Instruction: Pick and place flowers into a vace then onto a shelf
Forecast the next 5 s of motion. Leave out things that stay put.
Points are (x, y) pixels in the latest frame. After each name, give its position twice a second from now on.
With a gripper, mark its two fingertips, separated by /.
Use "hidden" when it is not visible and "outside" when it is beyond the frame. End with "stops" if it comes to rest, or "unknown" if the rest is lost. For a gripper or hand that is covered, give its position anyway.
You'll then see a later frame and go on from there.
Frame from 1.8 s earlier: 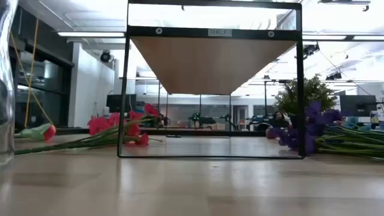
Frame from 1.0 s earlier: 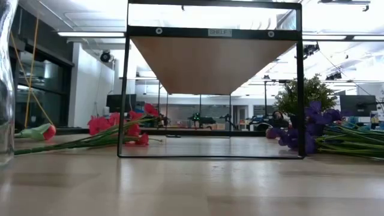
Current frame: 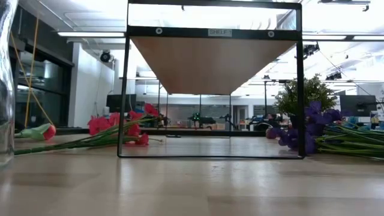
robot's left gripper: outside outside outside outside outside outside outside outside (85, 1)/outside (70, 16)/(79, 3) (70, 55)/(80, 44)

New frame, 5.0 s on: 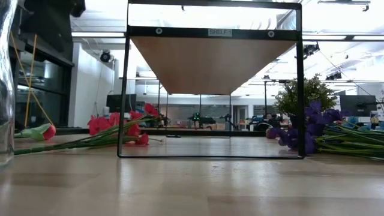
red tulip with green leaves: (32, 134) (32, 134) (32, 134) (32, 134) (32, 134) (32, 134) (33, 134) (33, 134) (34, 134) (37, 134) (43, 126)
robot's left gripper: (70, 55)/(80, 44) (45, 67)/(65, 56) (21, 77)/(47, 72) (34, 85)/(60, 81) (38, 104)/(64, 101) (35, 116)/(62, 113) (29, 124)/(57, 122) (28, 139)/(57, 135) (33, 139)/(50, 137) (40, 138)/(44, 137) (49, 134)/(53, 134)
robot's right gripper: outside outside (282, 2)/(282, 2) (283, 2)/(283, 2) (284, 2)/(284, 2) (282, 0)/(282, 0) stops

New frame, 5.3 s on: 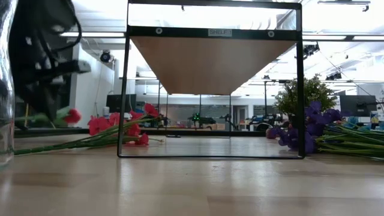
red tulip with green leaves: (49, 119) (71, 45) hidden hidden hidden hidden hidden hidden hidden hidden hidden
robot's left gripper: (60, 117)/(64, 116) (88, 37)/(91, 35) (106, 2)/outside outside outside outside outside outside outside outside outside

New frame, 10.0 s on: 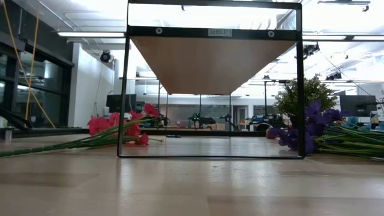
robot's left gripper: outside outside outside (102, 30)/(112, 17) (114, 51)/(127, 45) (110, 78)/(125, 74) (104, 87)/(120, 85) (104, 107)/(119, 107) (99, 111)/(115, 112) (101, 104)/(116, 104) (104, 104)/(119, 104)

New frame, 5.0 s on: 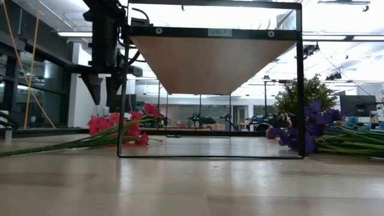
robot's left gripper: (104, 104)/(119, 104) (108, 104)/(125, 103) (102, 104)/(130, 103) (95, 106)/(125, 105) (102, 115)/(131, 105) (93, 129)/(124, 122) (96, 141)/(127, 136) (99, 138)/(128, 134) (98, 137)/(127, 134) stops

